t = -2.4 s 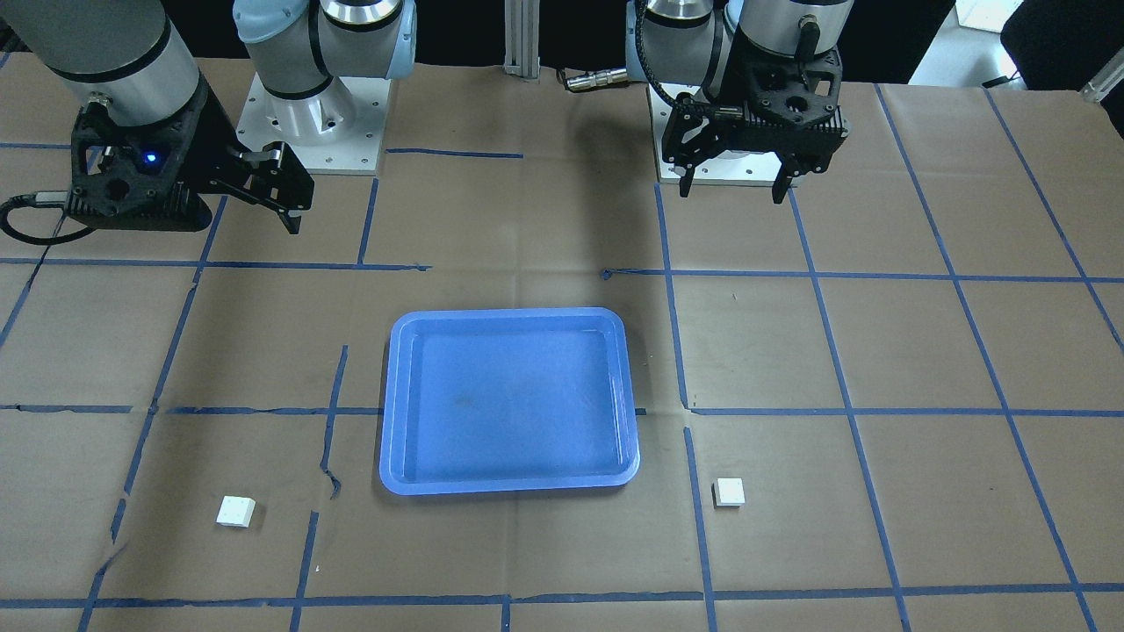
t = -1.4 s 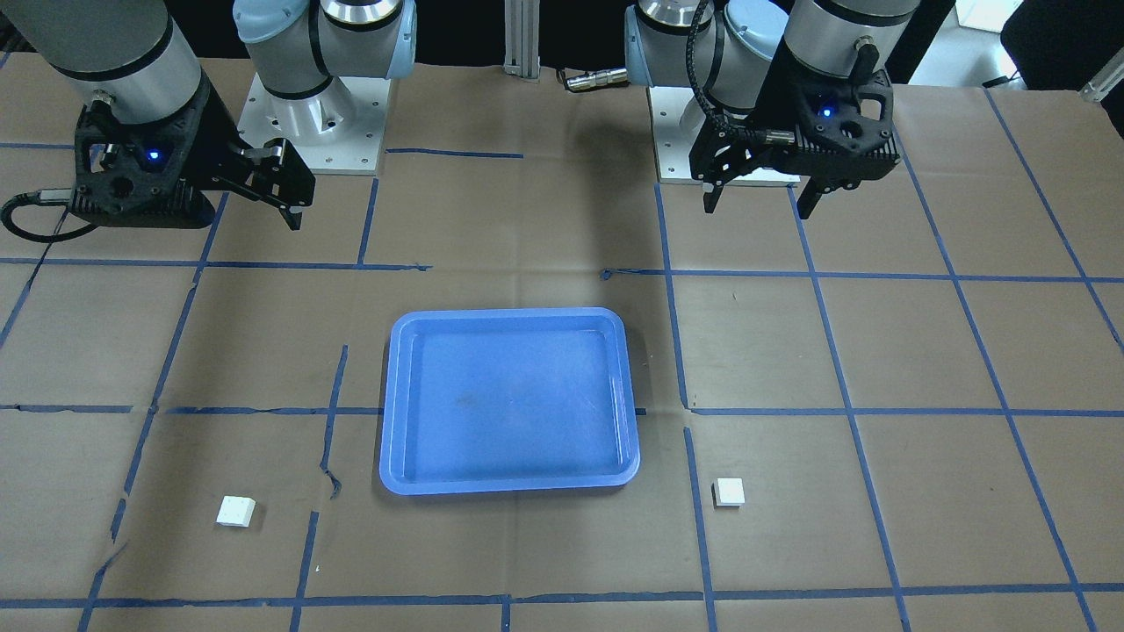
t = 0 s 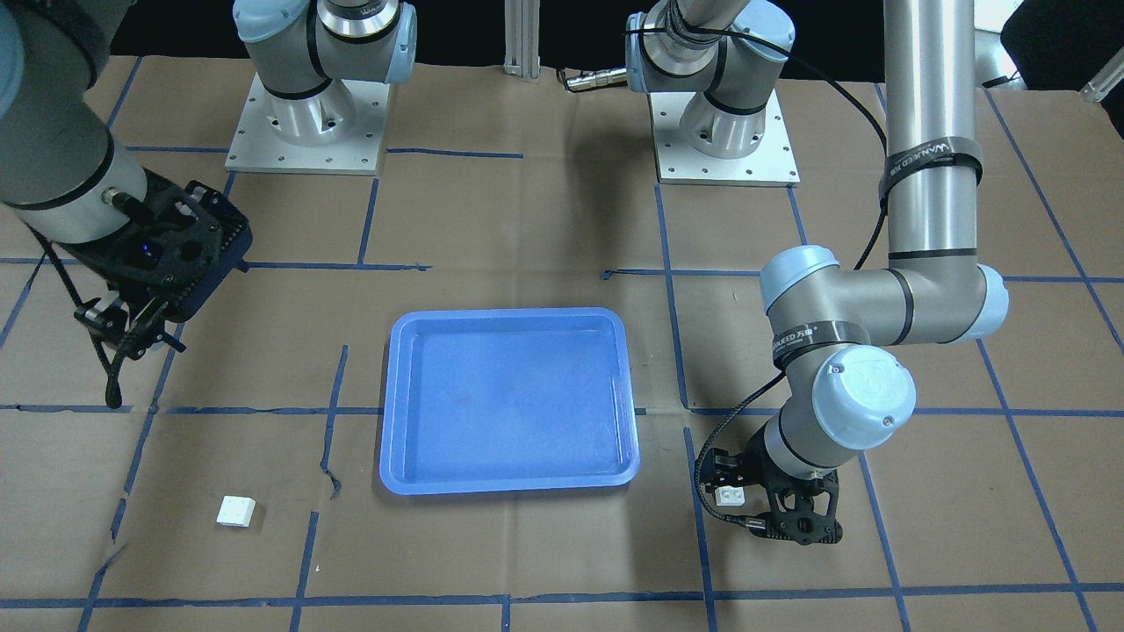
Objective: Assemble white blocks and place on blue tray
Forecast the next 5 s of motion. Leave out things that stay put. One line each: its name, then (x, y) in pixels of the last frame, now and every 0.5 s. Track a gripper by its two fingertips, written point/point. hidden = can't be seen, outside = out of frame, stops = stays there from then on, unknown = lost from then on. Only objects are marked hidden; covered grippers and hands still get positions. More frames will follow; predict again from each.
small white block: (729, 492) (731, 494) (732, 496) (705, 489) (606, 454) (560, 409) (528, 373) stops
robot's left gripper: (777, 492)/(710, 487) (759, 493)/(706, 489) (740, 491)/(716, 489) (724, 495)/(700, 484) (628, 474)/(614, 451) (542, 411)/(540, 388) (533, 388)/(532, 366) (531, 392)/(529, 369) (531, 403)/(526, 362) (539, 390)/(529, 331) (591, 289)/(560, 228)
robot's right gripper: (238, 272)/(180, 343) (129, 332)/(86, 417) (102, 408)/(59, 496) (165, 448)/(134, 531) (218, 461)/(197, 537) (240, 462)/(220, 534) (250, 465)/(232, 535) (252, 468)/(235, 532) (252, 480)/(240, 526) (252, 487)/(242, 524) (247, 497)/(239, 525)

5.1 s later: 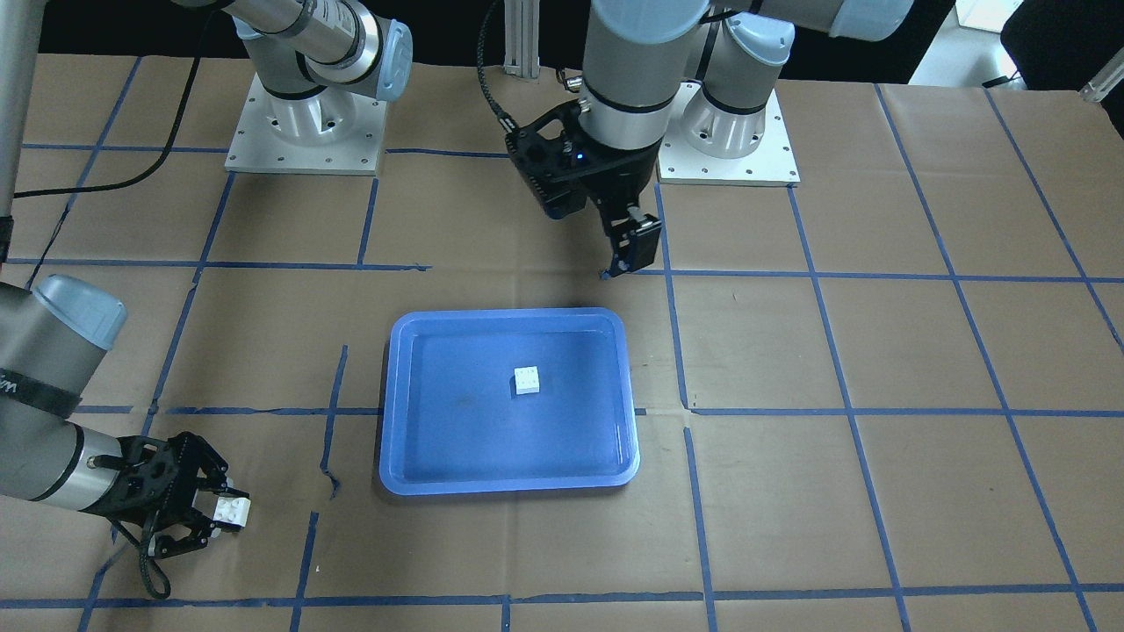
small white block: (232, 511) (249, 497) (293, 474) (398, 428) (459, 399) (485, 385) (496, 381) (501, 380) stops
robot's left gripper: (615, 272)/(575, 214) (701, 219)/(621, 192) (737, 207)/(652, 199) (747, 207)/(662, 201) stops
robot's right gripper: (244, 500)/(236, 527) (221, 509)/(211, 538) (301, 459)/(295, 488) (406, 407)/(403, 433) (483, 387)/(479, 410) (495, 377)/(491, 398) (506, 374)/(503, 395) (511, 372)/(509, 392) stops

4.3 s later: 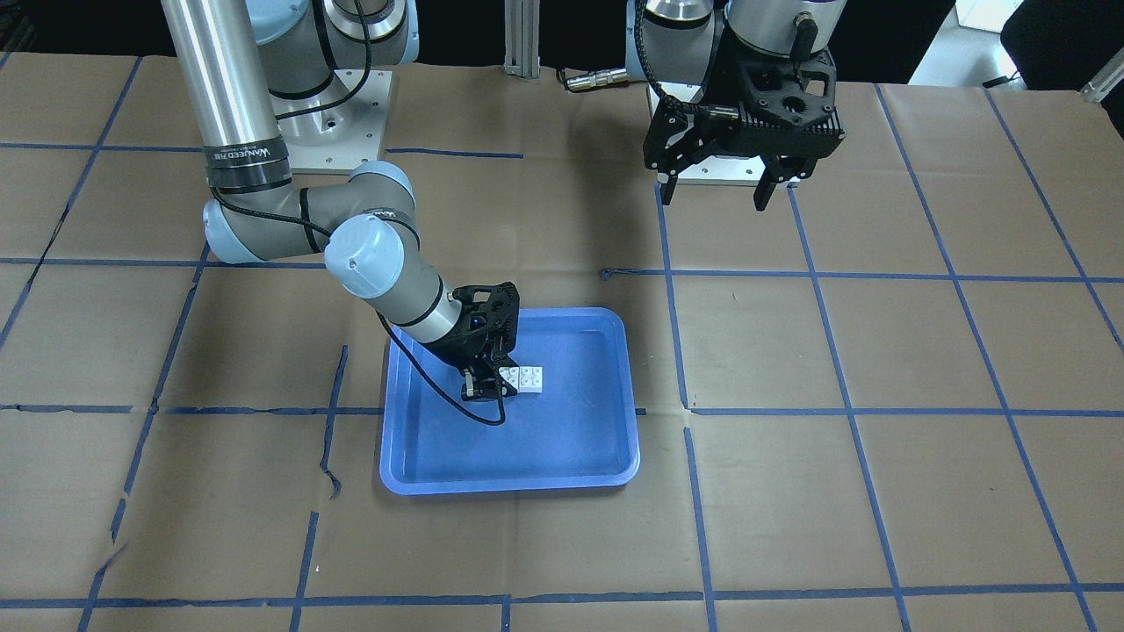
robot's right gripper: (515, 371)/(513, 391) (515, 370)/(512, 391) (515, 369)/(512, 392) (515, 364)/(511, 396) (513, 352)/(506, 406) (505, 346)/(495, 403) (457, 322)/(428, 385) (373, 297)/(303, 341) (298, 259)/(209, 269) (300, 214)/(210, 206) (305, 215)/(215, 207)

